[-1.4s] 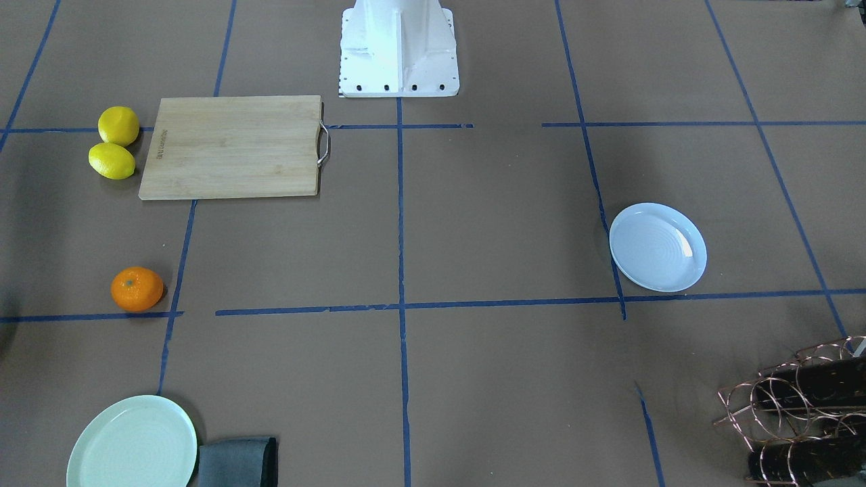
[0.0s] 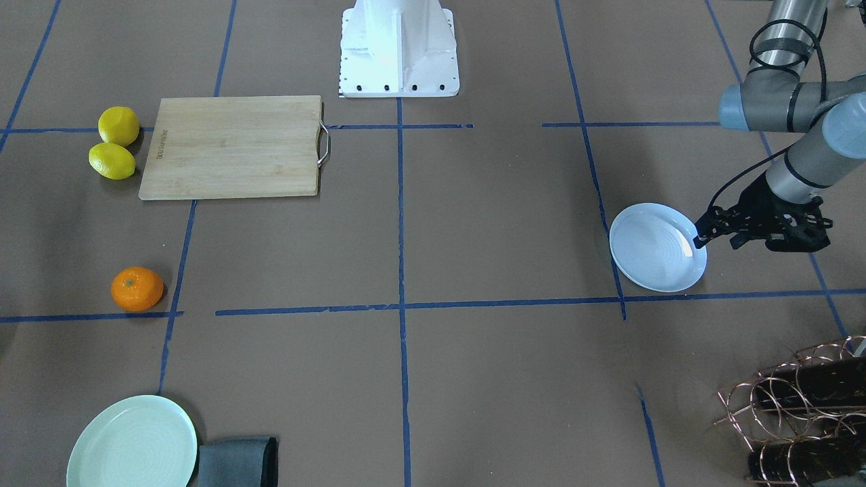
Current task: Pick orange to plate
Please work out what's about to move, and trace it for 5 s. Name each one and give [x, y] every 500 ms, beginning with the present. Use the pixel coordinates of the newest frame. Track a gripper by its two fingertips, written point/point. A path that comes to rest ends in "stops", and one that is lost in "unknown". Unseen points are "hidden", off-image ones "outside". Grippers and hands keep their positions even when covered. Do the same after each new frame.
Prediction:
light blue plate: [658, 248] [658, 248] [658, 248] [660, 251] [661, 254] [622, 262] [544, 274] [466, 286] [448, 283] [431, 279] [417, 276]
robot's left gripper: [733, 246]/[699, 245] [712, 244]/[679, 243] [708, 246]/[678, 246] [699, 247]/[685, 247] [704, 250]/[703, 250] [715, 266]/[714, 266] [620, 265]/[619, 265] [513, 268]/[512, 268] [488, 273]/[487, 273] [474, 266]/[473, 267] [459, 256]/[457, 257]

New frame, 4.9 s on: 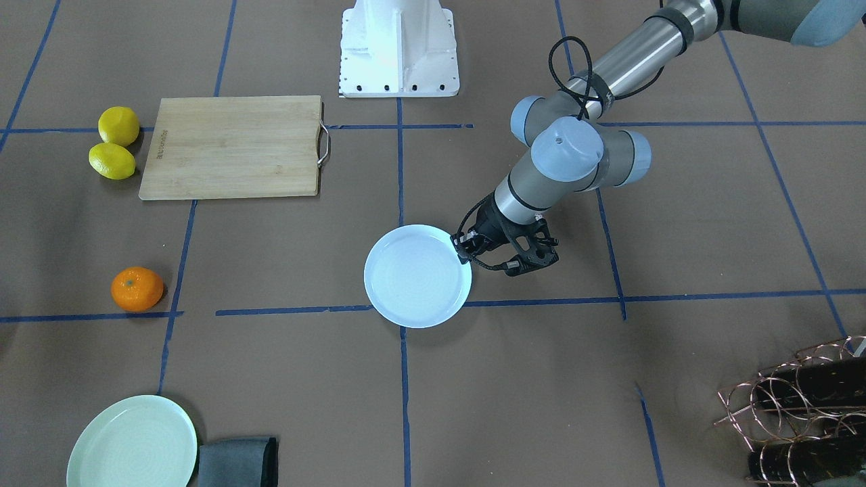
orange fruit: [137, 288] [137, 288] [137, 288] [137, 288] [141, 288] [143, 293] [144, 301] [145, 310] [222, 304] [333, 293] [383, 287]
robot's left gripper: [460, 257]/[458, 258] [488, 260]/[455, 265] [554, 275]/[510, 276] [590, 285]/[544, 286] [593, 286]/[547, 287] [594, 286]/[548, 287] [594, 287]/[548, 287] [611, 292]/[564, 290] [688, 305]/[635, 295] [752, 306]/[695, 293] [773, 297]/[717, 284]
robot's right gripper: outside outside [96, 301]/[39, 302] [148, 294]/[96, 297] [167, 289]/[117, 292] [174, 291]/[124, 294] [164, 297]/[124, 299] [161, 312]/[118, 315] [250, 308]/[209, 307] [364, 295]/[324, 294] [425, 283]/[386, 282]

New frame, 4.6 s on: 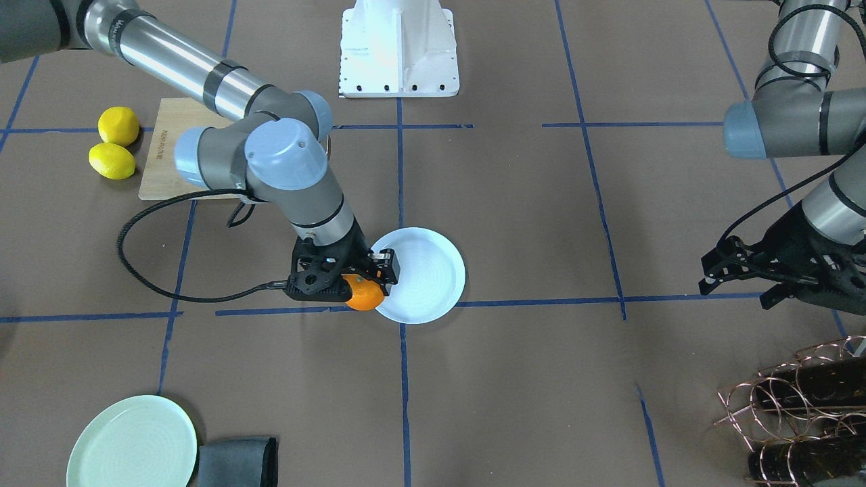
orange fruit: [363, 289] [390, 286] [418, 283] [425, 282] stops
robot's left gripper: [759, 304]/[702, 290] [779, 296]/[722, 282] [789, 284]/[735, 272] [805, 274]/[753, 266] [836, 274]/[782, 265] outside/[840, 256] outside outside outside outside outside
robot's right gripper: [387, 292]/[347, 291] [432, 282]/[393, 281] [443, 275]/[394, 271] [356, 296]/[299, 292] [149, 337]/[77, 346] outside outside outside outside outside outside

